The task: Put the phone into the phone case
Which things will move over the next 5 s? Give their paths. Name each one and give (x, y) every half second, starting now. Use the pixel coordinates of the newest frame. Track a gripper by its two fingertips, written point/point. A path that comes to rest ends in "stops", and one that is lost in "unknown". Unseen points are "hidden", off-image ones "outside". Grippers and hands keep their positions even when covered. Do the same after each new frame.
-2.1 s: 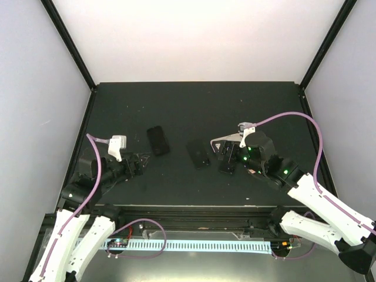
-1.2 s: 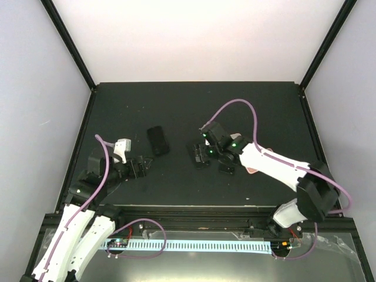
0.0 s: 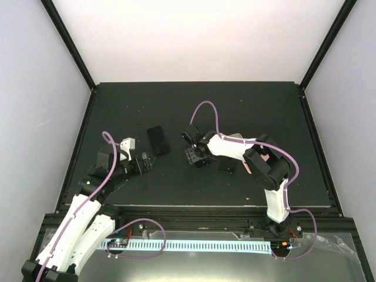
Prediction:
black phone case: (158, 140) (158, 140) (158, 140) (158, 140) (159, 140) (162, 144) (168, 156) (172, 166) stops
black phone: (198, 154) (198, 154) (200, 156) (204, 161) (207, 163) (208, 164) (209, 169) (208, 175) stops
left gripper: (157, 156)/(154, 162) (159, 148)/(156, 153) (160, 135)/(157, 141) (159, 136)/(155, 141) (158, 136)/(155, 142) (159, 140)/(156, 146) (162, 153)/(160, 157) (167, 162)/(164, 166) (174, 158)/(169, 164) (173, 158)/(168, 163) (170, 160)/(166, 164)
right gripper: (187, 154)/(193, 164) (186, 154)/(193, 164) (190, 157)/(196, 166) (195, 161)/(202, 171) (198, 163)/(204, 173) (199, 164)/(205, 174) (200, 170)/(206, 178) (197, 175)/(204, 184) (192, 173)/(199, 182) (193, 176)/(200, 184) (198, 176)/(204, 184)

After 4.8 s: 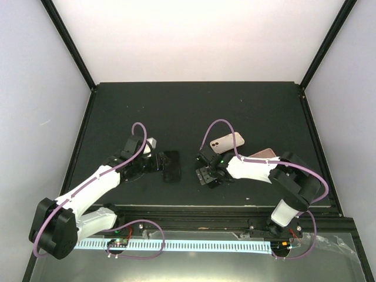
black phone: (208, 175) (208, 175) (207, 177) (195, 177) (188, 177) (186, 176) (185, 176) (187, 175) (188, 175) (194, 164) (198, 160)
left gripper: (170, 160)/(166, 164) (170, 160)/(166, 164) (172, 160)/(167, 164) (176, 161)/(171, 167) (178, 163)/(174, 170) (178, 163)/(173, 169) (175, 160)/(170, 168) (172, 161)/(164, 171) (170, 157)/(162, 170) (163, 149)/(158, 161) (160, 155)/(158, 162)
right gripper: (198, 176)/(204, 184) (197, 175)/(204, 183) (199, 178)/(205, 186) (190, 178)/(196, 184) (185, 179)/(191, 183) (183, 180)/(188, 185) (183, 181)/(186, 185) (189, 177)/(192, 183) (193, 175)/(195, 181) (195, 171)/(199, 177) (198, 163)/(203, 170)

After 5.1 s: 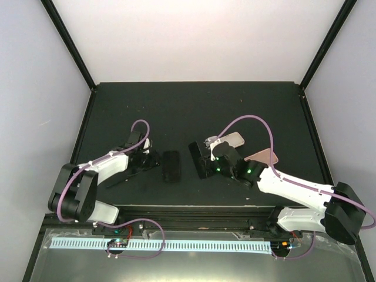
black phone case: (172, 166) (172, 166) (177, 171) (183, 176) stops
black phone: (198, 160) (197, 174) (189, 165) (187, 171) (185, 173) stops
left gripper: (160, 157)/(159, 164) (163, 159)/(162, 163) (167, 162)/(165, 167) (173, 170)/(172, 173) (173, 171)/(171, 174) (173, 173)/(171, 176) (175, 173)/(173, 176) stops
right gripper: (199, 160)/(203, 168) (200, 173)/(204, 178) (193, 164)/(195, 169) (190, 168)/(193, 172) (188, 169)/(191, 174) (185, 170)/(189, 175) (182, 170)/(188, 175) (184, 171)/(189, 175) (188, 171)/(192, 176) stops

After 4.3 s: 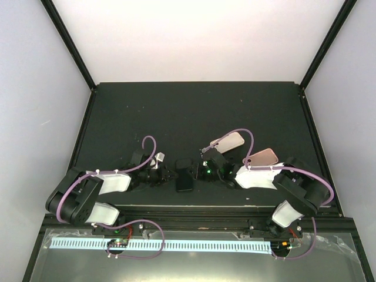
black phone case: (184, 175) (184, 175) (184, 175) (183, 176) (182, 176) (181, 175) (180, 175) (183, 176) (184, 173) (185, 170) (187, 167)
black phone: (184, 175) (184, 175) (184, 175) (183, 175) (182, 175) (181, 175) (180, 174) (183, 175) (184, 172) (185, 169) (187, 167)
left gripper: (178, 174)/(176, 177) (178, 174)/(175, 177) (177, 174)/(175, 177) (177, 174)/(175, 177) (177, 174)/(175, 177) (178, 175)/(175, 177) (179, 174)/(175, 177) (178, 175)/(176, 178) (179, 172)/(177, 176) (181, 169)/(178, 172) (183, 168)/(181, 171)

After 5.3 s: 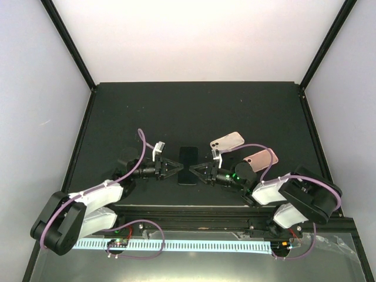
right gripper: (189, 168)/(193, 171) (189, 169)/(193, 172) (190, 170)/(193, 173) (189, 167)/(193, 170) (187, 166)/(190, 169) (186, 168)/(190, 171) (187, 171)/(190, 174) (186, 173)/(189, 175) (188, 164)/(191, 167) (189, 157)/(192, 160) (189, 159)/(192, 161)

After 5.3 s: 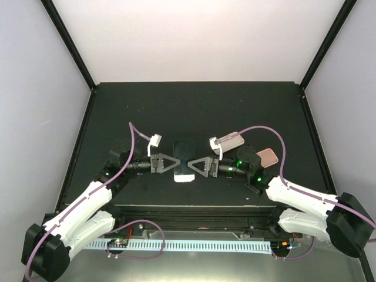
black phone case: (184, 160) (183, 157) (182, 157) (182, 144) (181, 144) (182, 148) (185, 150) stops
black phone: (184, 160) (183, 157) (182, 157) (182, 143) (181, 143) (182, 148) (185, 150) stops
left gripper: (180, 162)/(178, 164) (180, 157)/(177, 160) (179, 156)/(177, 159) (174, 155)/(171, 160) (168, 157)/(165, 162) (166, 157)/(163, 162) (165, 156)/(162, 161) (162, 156)/(159, 161) (146, 154)/(143, 159) (116, 152)/(112, 151) (105, 157)/(103, 158)
right gripper: (187, 163)/(190, 166) (189, 168)/(191, 170) (186, 168)/(189, 170) (186, 152)/(189, 155) (185, 149)/(188, 153) (186, 152)/(189, 156) (188, 152)/(192, 156) stops

